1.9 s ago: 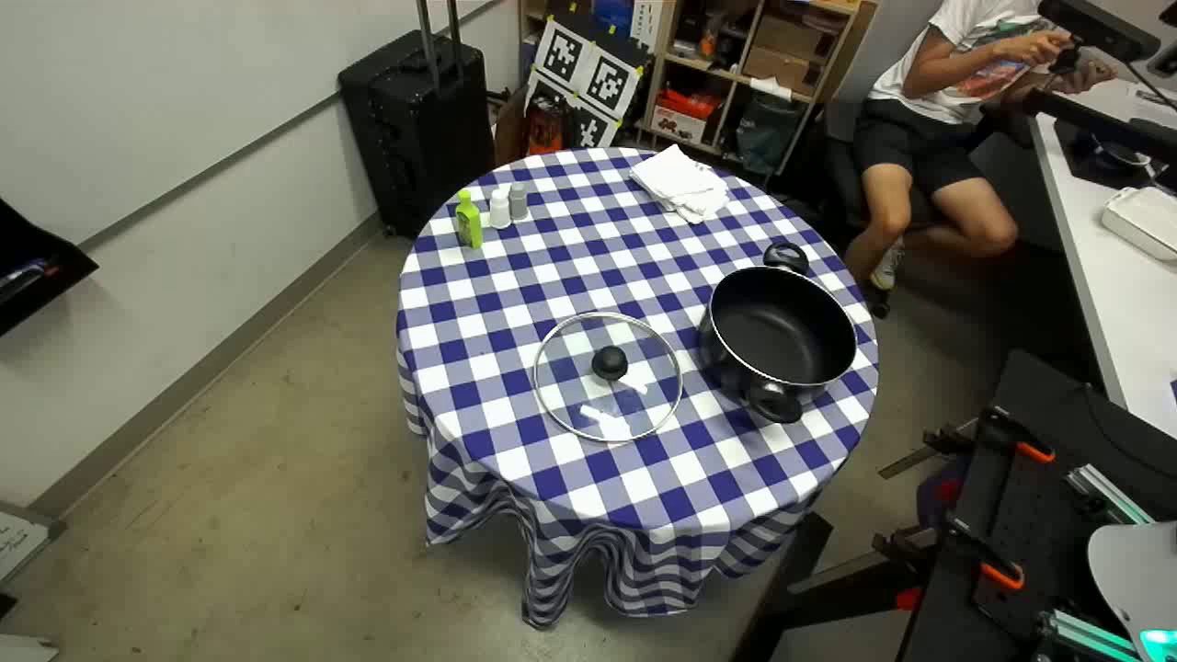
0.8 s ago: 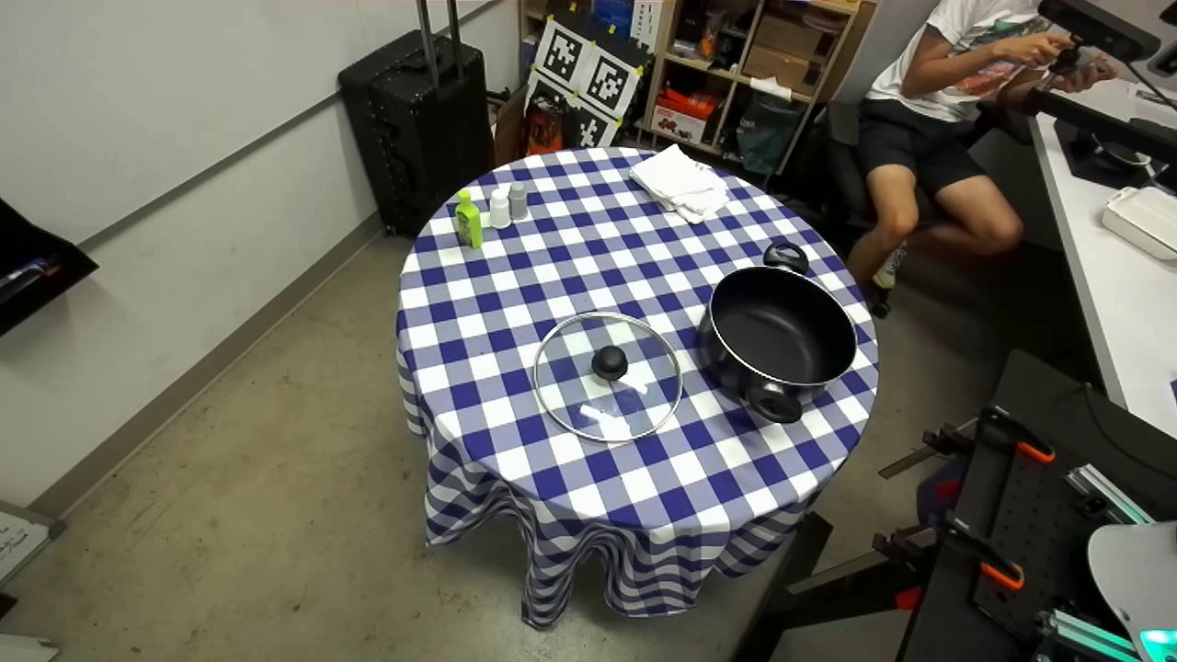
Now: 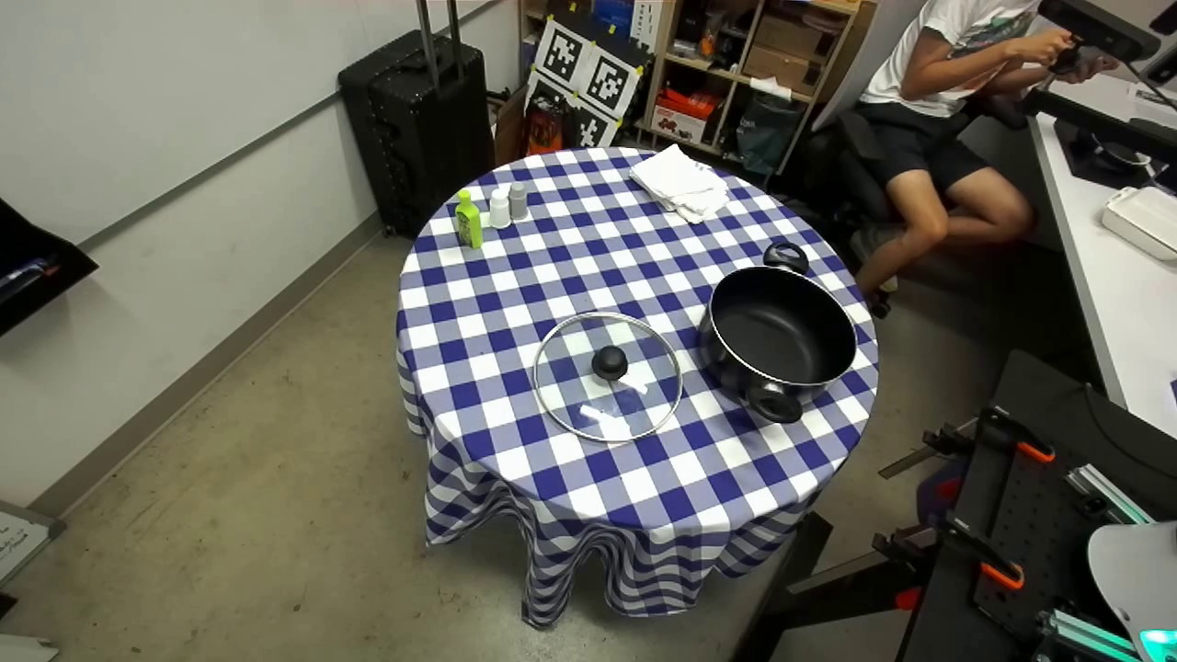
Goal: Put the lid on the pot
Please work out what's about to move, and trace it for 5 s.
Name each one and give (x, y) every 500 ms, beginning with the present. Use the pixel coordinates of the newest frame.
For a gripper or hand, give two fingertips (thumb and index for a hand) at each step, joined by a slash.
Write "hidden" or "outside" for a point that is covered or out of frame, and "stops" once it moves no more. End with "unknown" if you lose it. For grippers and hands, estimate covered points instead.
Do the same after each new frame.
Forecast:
gripper: (1158, 29)/(1146, 78) (1081, 112)/(1083, 167) (982, 227)/(995, 294) (863, 341)/(871, 416) (754, 419)/(762, 505) (655, 471)/(654, 556) (554, 410)/(550, 488) (563, 335)/(560, 391) (592, 270)/(589, 319) (641, 258)/(638, 303) (662, 307)/(658, 349)

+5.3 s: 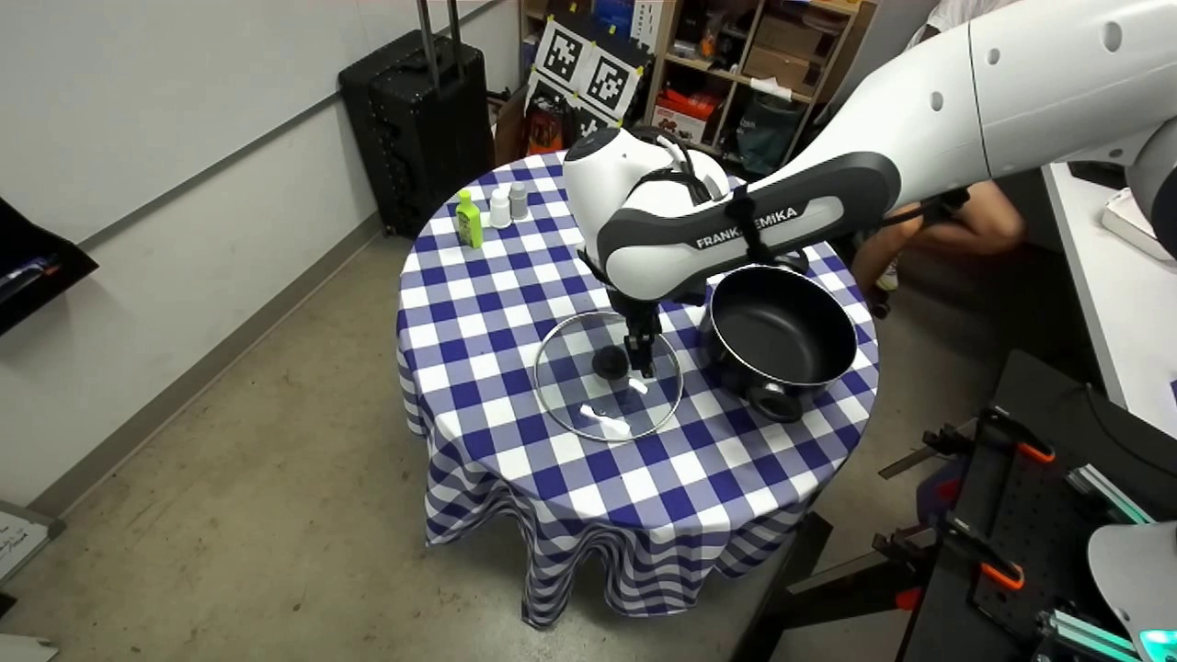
glass lid with black knob: (607, 377) (607, 377) (607, 377) (607, 377) (608, 372) (605, 364) (599, 355) (593, 346) (629, 289) (668, 229) (710, 215)
hand on the left: outside outside outside outside (1000, 13)/(1013, 17) (985, 16)/(998, 20) (960, 21)/(972, 25) (934, 25)/(947, 31) outside outside outside
gripper: (656, 331)/(650, 373) (635, 349)/(628, 389) (612, 342)/(606, 382) (610, 338)/(607, 380) (607, 341)/(606, 372) (610, 343)/(610, 366) (612, 342)/(613, 366) (590, 318)/(591, 344) (606, 251)/(606, 277) (662, 178)/(658, 202) (721, 173)/(715, 194)

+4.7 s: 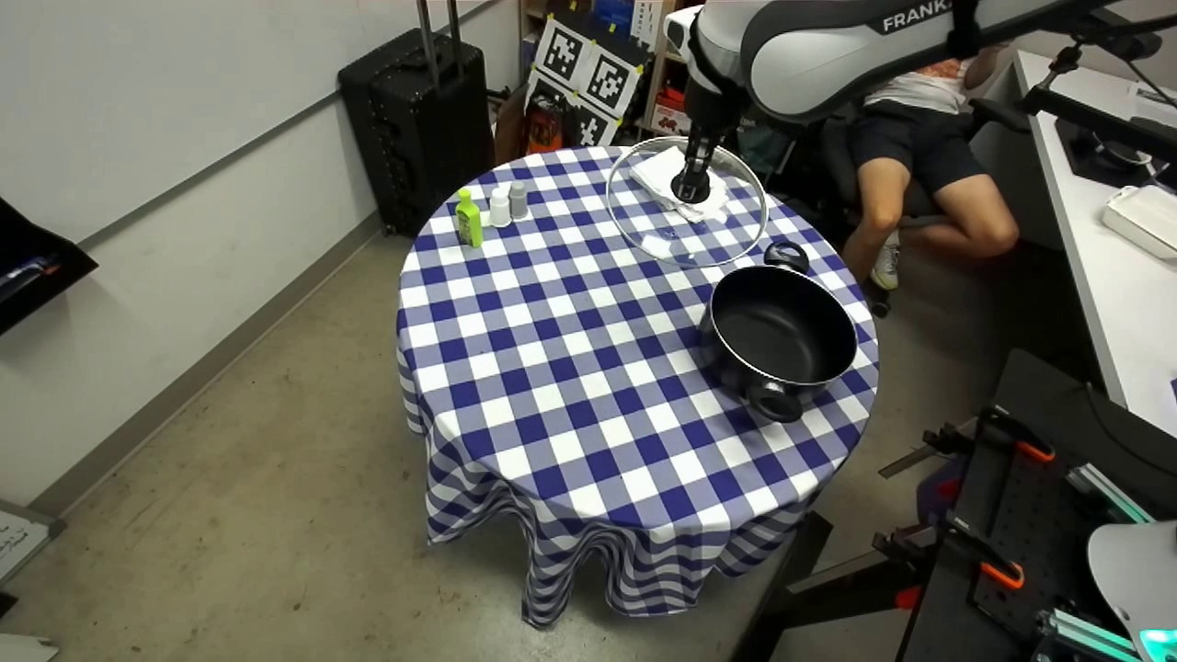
glass lid with black knob: (686, 200) (731, 229) (775, 257) (809, 283) (799, 303) (790, 322) (781, 325) (776, 312) (783, 304) (792, 305) (794, 316)
hand on the left: outside outside outside (940, 33)/(956, 35) (949, 30)/(966, 35) (958, 27)/(976, 35) stops
gripper: (689, 171)/(684, 194) (750, 179)/(742, 200) (795, 212)/(785, 231) (820, 261)/(811, 280) (811, 303)/(803, 324) (797, 307)/(789, 329) (790, 296)/(782, 317) (783, 281)/(774, 302) (790, 274)/(781, 295) (801, 276)/(792, 297) (799, 289)/(790, 310)

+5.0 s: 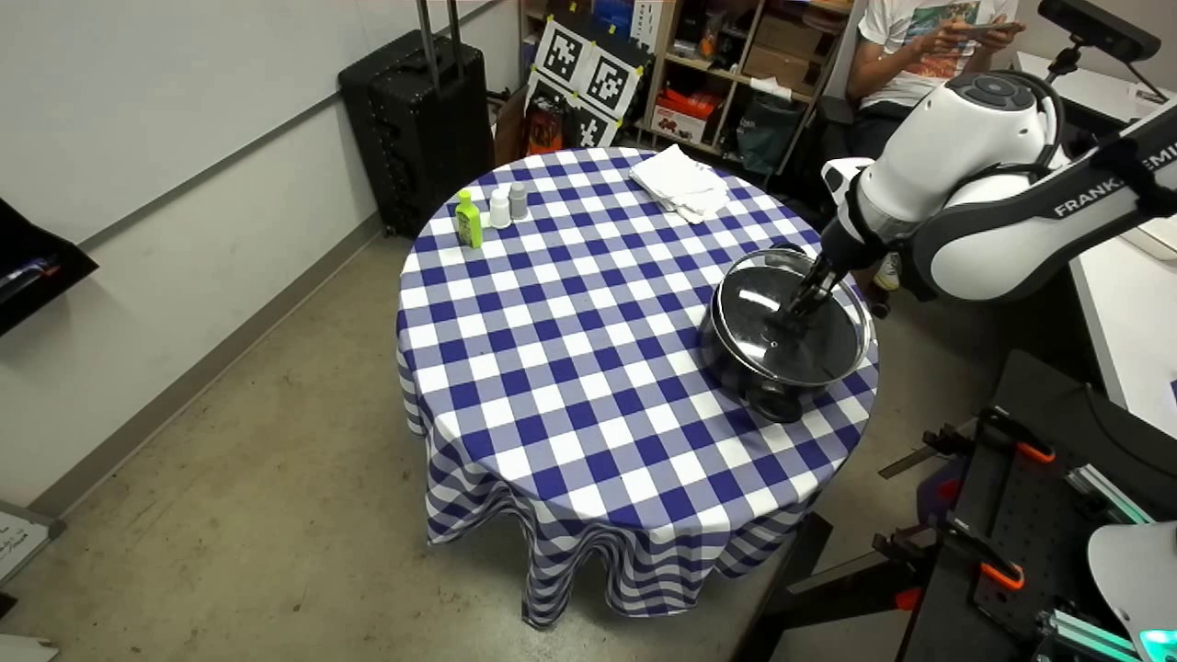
gripper: (799, 289)/(790, 310) (798, 291)/(789, 311) (801, 283)/(787, 316) (803, 274)/(787, 314) (826, 258)/(820, 308) (849, 254)/(874, 319) (893, 277)/(964, 351) (902, 292)/(990, 363) (911, 274)/(984, 355) (936, 243)/(974, 328) (957, 247)/(983, 330)

